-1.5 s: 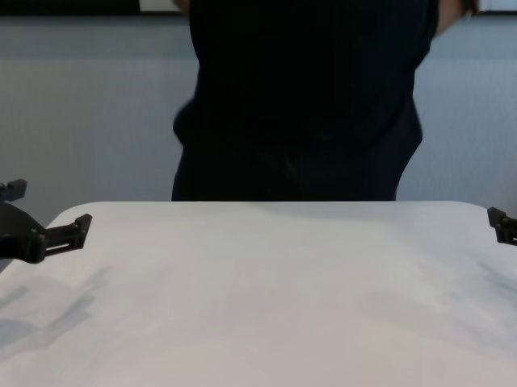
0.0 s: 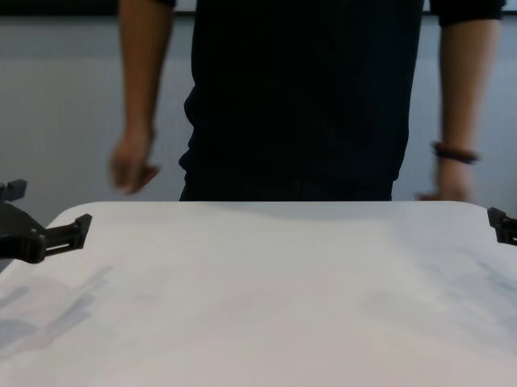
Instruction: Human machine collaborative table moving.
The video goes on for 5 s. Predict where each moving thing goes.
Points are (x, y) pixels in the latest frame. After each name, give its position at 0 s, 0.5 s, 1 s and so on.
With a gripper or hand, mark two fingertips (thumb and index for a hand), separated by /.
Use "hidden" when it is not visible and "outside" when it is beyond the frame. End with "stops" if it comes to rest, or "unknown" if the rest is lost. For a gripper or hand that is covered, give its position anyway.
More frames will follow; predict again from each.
left gripper: (24, 185)/(89, 217) (20, 179)/(85, 215) (16, 174)/(82, 214) (12, 168)/(78, 212) (2, 183)/(49, 238) (0, 203)/(16, 261) outside outside outside outside outside
right gripper: (515, 181)/(490, 210) (515, 180)/(490, 210) (515, 179)/(490, 209) (515, 178)/(490, 209) (515, 202)/(483, 243) (515, 237)/(484, 294) (513, 270)/(486, 339) (504, 302)/(488, 373) (505, 318)/(498, 385) (501, 314)/(498, 385) (494, 330)/(494, 385)
hand on the left: (131, 191)/(118, 189) (121, 202)/(93, 200) (111, 213)/(68, 211) (101, 223)/(44, 222) (96, 223)/(45, 226) stops
hand on the right: (419, 198)/(449, 222) (443, 208)/(471, 223) (466, 219)/(492, 225) (490, 230)/(514, 227) (492, 229)/(512, 232) stops

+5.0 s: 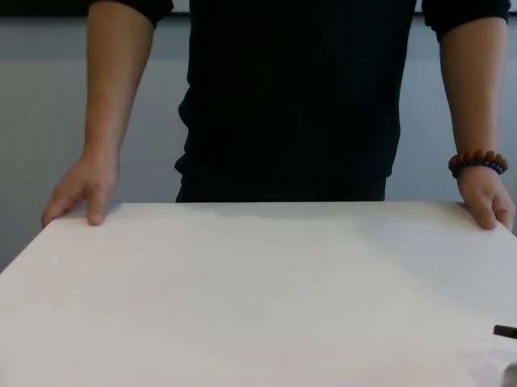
left gripper: outside outside (15, 346)/(4, 385) (14, 352)/(4, 385) (23, 346)/(14, 385) (36, 342)/(24, 385) (36, 336)/(26, 385) stops
right gripper: (494, 330)/(494, 385) (485, 332)/(487, 385) (476, 335)/(479, 385) (480, 352)/(485, 385) (488, 350)/(493, 385) (491, 347)/(496, 385) (490, 340)/(496, 385) (490, 334)/(495, 385) (491, 327)/(497, 385) (493, 323)/(498, 385) (494, 318)/(500, 385)
hand on the left: (95, 223)/(44, 226) (95, 223)/(44, 226) (95, 223)/(44, 226) (95, 223)/(44, 226) (95, 223)/(44, 226) (92, 224)/(41, 227) (88, 222)/(48, 224) (83, 219)/(54, 221) (81, 217)/(66, 219) (75, 214)/(78, 221) (77, 216)/(78, 222)
hand on the right: (490, 227)/(510, 231) (490, 228)/(510, 231) (490, 228)/(510, 231) (490, 229)/(511, 232) (486, 228)/(515, 235) (483, 227)/(513, 234) (483, 227)/(509, 231) (484, 227)/(506, 229) (485, 224)/(501, 224) (485, 221)/(497, 221) (484, 219)/(496, 221)

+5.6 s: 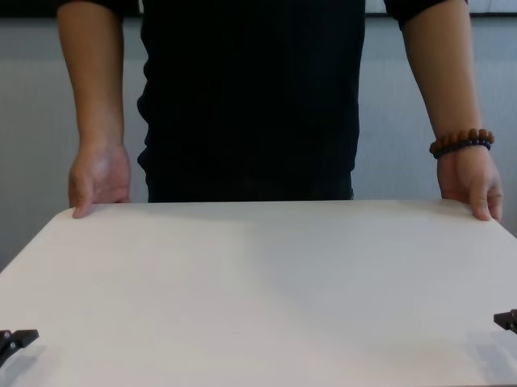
left gripper: (38, 333)/(28, 385) (38, 333)/(28, 385) (38, 333)/(28, 385) (38, 333)/(28, 385) (38, 333)/(28, 385) (38, 333)/(28, 385) (39, 335)/(31, 385) (41, 339)/(35, 385) (45, 348)/(41, 385) (46, 351)/(43, 385) (46, 352)/(44, 385)
right gripper: (494, 318)/(500, 385) (494, 318)/(500, 385) (494, 318)/(500, 385) (494, 318)/(500, 385) (494, 318)/(500, 385) (494, 318)/(500, 385) (494, 322)/(499, 385) (494, 327)/(498, 385) (494, 337)/(497, 377) stops
hand on the left: (78, 216)/(78, 222) (78, 216)/(77, 222) (79, 216)/(76, 221) (81, 216)/(74, 221) (82, 216)/(72, 220) (84, 215)/(71, 219) (85, 214)/(72, 219) (84, 214)/(74, 219) (83, 213)/(88, 220) (90, 212)/(95, 219) (94, 213)/(94, 219)
hand on the right: (484, 219)/(496, 221) (484, 219)/(496, 221) (484, 219)/(494, 220) (483, 218)/(492, 219) (481, 217)/(490, 217) (480, 216)/(487, 215) stops

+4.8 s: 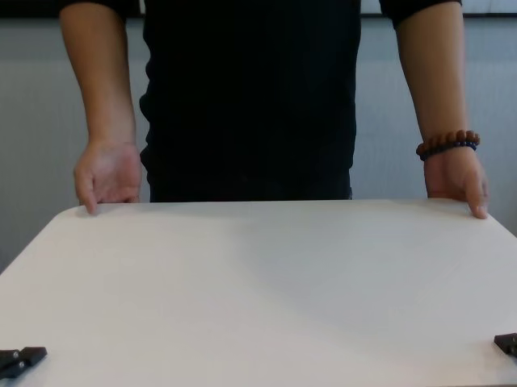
white pedestal table: (267, 293) (267, 293) (267, 293) (273, 286) (274, 274) (273, 258) (273, 236) (273, 214) (274, 201) (274, 194) (275, 191)
left gripper: (46, 352)/(44, 385) (47, 353)/(44, 385) (47, 354)/(44, 385) (48, 354)/(46, 385) (57, 331)/(55, 363) (70, 302)/(68, 332) (86, 270)/(83, 298) (101, 238)/(99, 264) (119, 221)/(116, 245) (137, 213)/(135, 237) (152, 208)/(149, 231)
right gripper: (494, 340)/(497, 374) (494, 341)/(497, 375) (496, 340)/(498, 374) (513, 323)/(513, 356) (515, 301)/(515, 333) (514, 280)/(514, 310) (507, 260)/(508, 287) (500, 239)/(502, 265) (493, 224)/(494, 249) (485, 212)/(486, 236) (475, 207)/(476, 230)
hand on the left: (93, 213)/(94, 219) (95, 214)/(94, 219) (95, 213)/(94, 219) (105, 211)/(103, 217) (106, 199)/(101, 206) (105, 182)/(99, 190) (105, 160)/(101, 168) (106, 139)/(103, 147) (112, 129)/(104, 137) (123, 127)/(104, 134) (126, 124)/(103, 131)
hand on the right: (482, 217)/(484, 214) (483, 218)/(484, 214) (484, 216)/(485, 213) (495, 201)/(494, 201) (499, 188)/(501, 189) (501, 177)/(506, 178) (500, 167)/(510, 168) (499, 157)/(514, 157) (495, 149)/(512, 149) (488, 142)/(504, 143) (480, 142)/(495, 143)

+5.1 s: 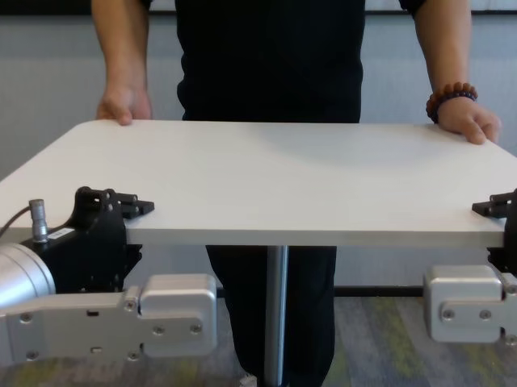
white pedestal table: (275, 190) (276, 190) (279, 187) (281, 188) (287, 190) (294, 192) (299, 193) (301, 198) (304, 205) (305, 209) (306, 213)
left gripper: (154, 207)/(152, 230) (162, 200)/(159, 222) (170, 195)/(167, 216) (174, 197)/(171, 219) (185, 199)/(182, 221) (196, 201)/(194, 222) (203, 206)/(200, 227) (206, 210)/(204, 231) (209, 214)/(206, 234) (211, 219)/(208, 239) (212, 224)/(209, 245)
right gripper: (473, 207)/(474, 230) (460, 202)/(462, 224) (453, 198)/(454, 220) (450, 203)/(452, 224) (456, 205)/(457, 227) (462, 205)/(464, 226) (464, 209)/(465, 230) (463, 217)/(464, 238) (462, 225)/(463, 246) (460, 231)/(462, 252) (457, 235)/(460, 256)
hand on the left: (126, 123)/(103, 131) (131, 129)/(109, 136) (136, 129)/(115, 136) (120, 127)/(105, 132) (128, 132)/(108, 136) (140, 138)/(119, 142) (147, 139)/(128, 142) (152, 144)/(133, 146) (157, 150)/(138, 152) (160, 154)/(141, 156) (161, 158)/(142, 159)
hand on the right: (478, 143)/(494, 143) (473, 146)/(488, 148) (472, 147)/(486, 148) (474, 148)/(489, 150) (478, 150)/(493, 152) (482, 152)/(497, 153) (485, 151)/(501, 153) (487, 159)/(502, 161) (487, 170)/(502, 171) (487, 175)/(502, 176) (487, 177)/(501, 177)

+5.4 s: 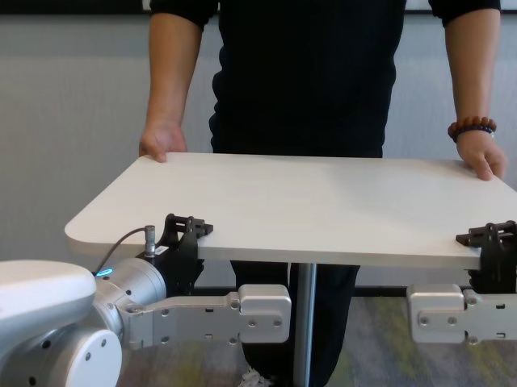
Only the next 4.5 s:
white pedestal table: (306, 216) (304, 215) (304, 214) (305, 214) (301, 217) (291, 219) (286, 219) (282, 219) stops
left gripper: (213, 229)/(210, 249) (212, 226)/(209, 247) (211, 224)/(208, 245) (212, 223)/(208, 244) (210, 209)/(205, 258) (211, 199)/(204, 269) (196, 197)/(195, 268) (181, 194)/(187, 267) (153, 203)/(182, 268) (117, 218)/(178, 271)
right gripper: (456, 239)/(458, 260) (455, 238)/(457, 258) (455, 238)/(457, 258) (455, 238)/(457, 259) (454, 236)/(456, 273) (453, 227)/(456, 283) (449, 232)/(452, 297) (444, 237)/(448, 311) (452, 233)/(438, 313) (466, 224)/(422, 307)
hand on the left: (162, 160)/(143, 161) (160, 159)/(141, 160) (159, 158)/(142, 158) (161, 157)/(143, 158) (157, 160)/(141, 161) (146, 162)/(129, 162) (140, 164)/(123, 163) (133, 165)/(116, 164) (116, 171)/(106, 171) (90, 180)/(94, 183)
hand on the right: (486, 179)/(500, 178) (484, 178)/(499, 178) (484, 178)/(499, 179) (486, 180)/(500, 180) (480, 180)/(495, 181) (465, 178)/(481, 179) (457, 176)/(473, 177) (448, 174)/(464, 175) stops

